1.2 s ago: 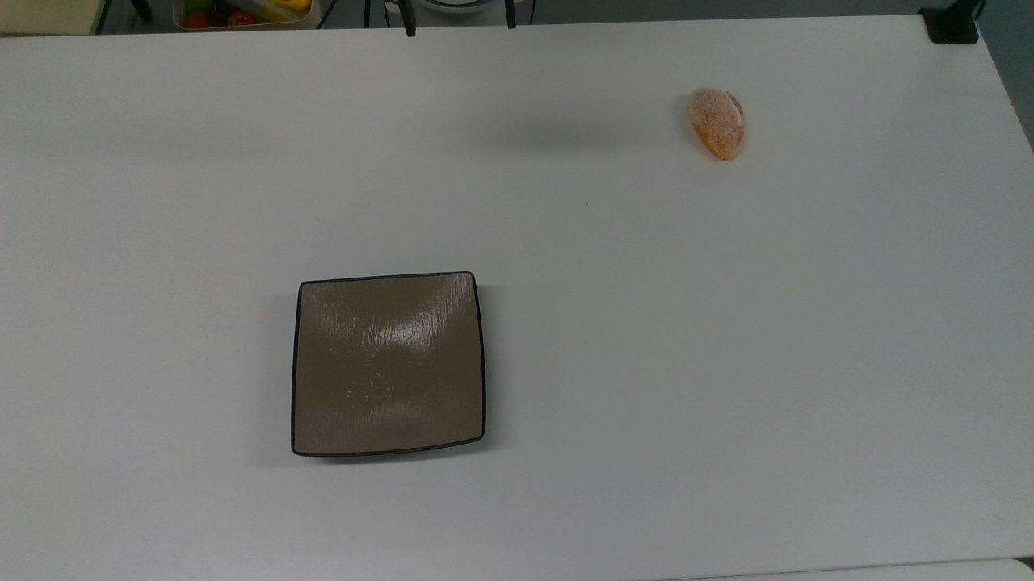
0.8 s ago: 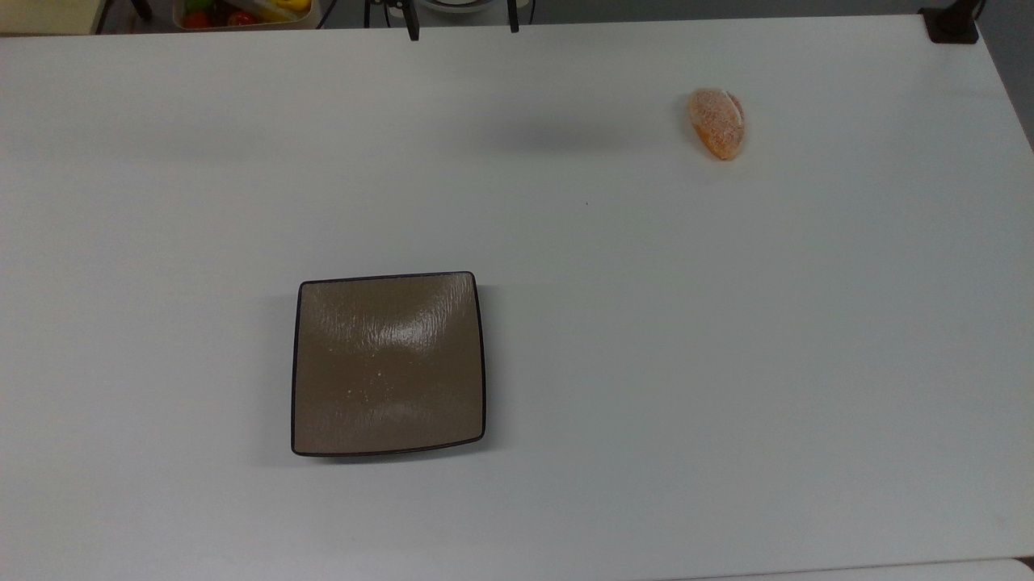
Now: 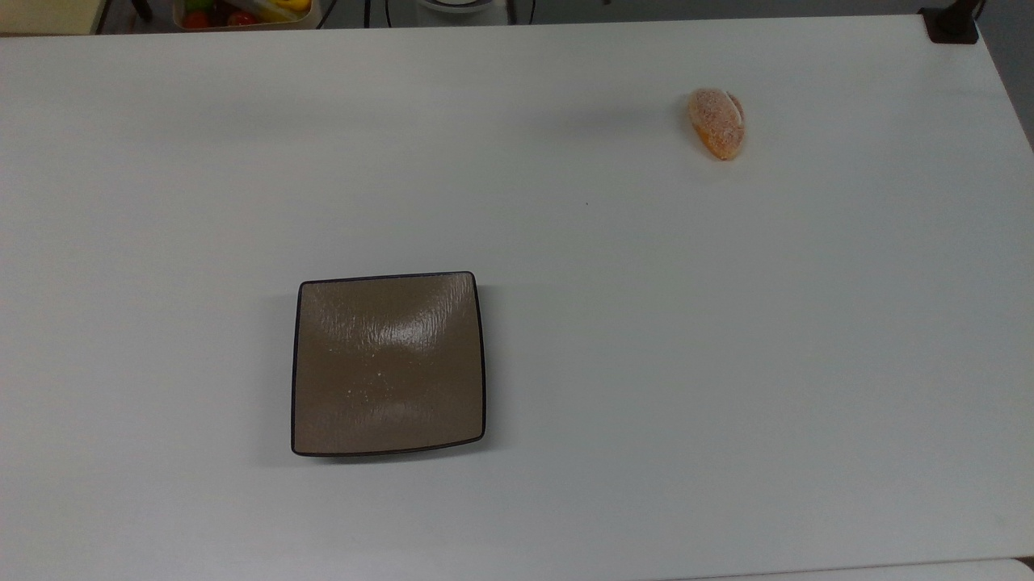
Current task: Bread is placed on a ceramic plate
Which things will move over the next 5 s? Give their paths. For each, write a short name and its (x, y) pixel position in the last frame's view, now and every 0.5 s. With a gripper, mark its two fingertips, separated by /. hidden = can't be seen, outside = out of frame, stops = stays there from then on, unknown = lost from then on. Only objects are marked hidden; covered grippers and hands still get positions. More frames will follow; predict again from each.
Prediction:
bread roll: (717, 124) (717, 124) (717, 124) (717, 124) (717, 124) (718, 124) (721, 125) (730, 125) (727, 106) (679, 68) (597, 42)
gripper: (515, 18)/(600, 1) outside (689, 9)/outside (697, 70)/(759, 45) (701, 103)/(760, 80) (700, 118)/(758, 99) (696, 125)/(746, 111) (715, 125)/(737, 119) (714, 113)/(731, 110) (680, 57)/(701, 54) (583, 40)/(605, 37)

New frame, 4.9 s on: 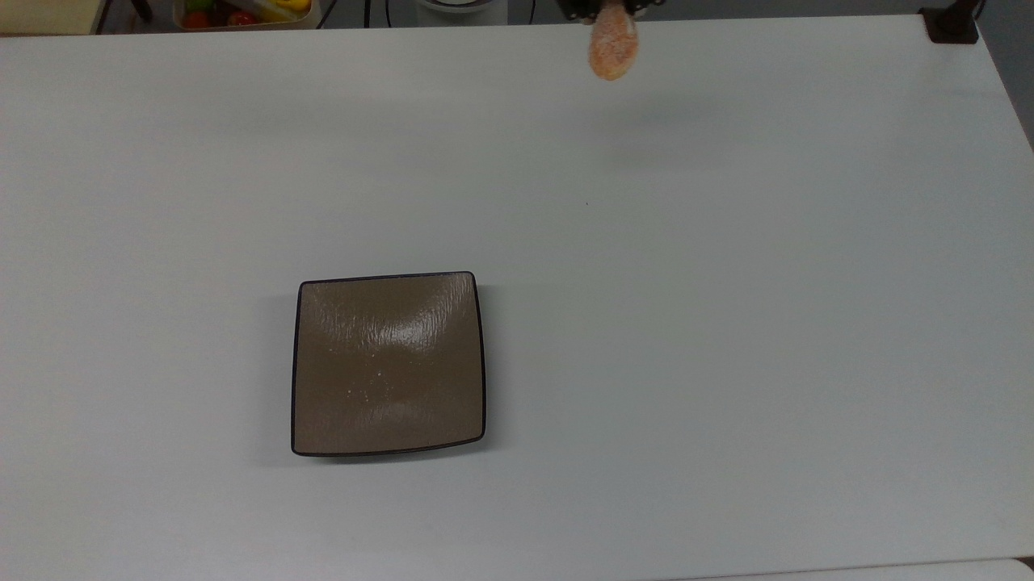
bread roll: (612, 39) (529, 61) (457, 167) (413, 272) (402, 340) (400, 362) stops
gripper: (601, 38)/(623, 34) (514, 60)/(536, 56) (448, 173)/(472, 170) (401, 278)/(427, 273) (389, 344)/(416, 339) (378, 373)/(421, 365) (358, 371)/(434, 357) (338, 330)/(423, 316) (302, 146)/(400, 139) outside outside

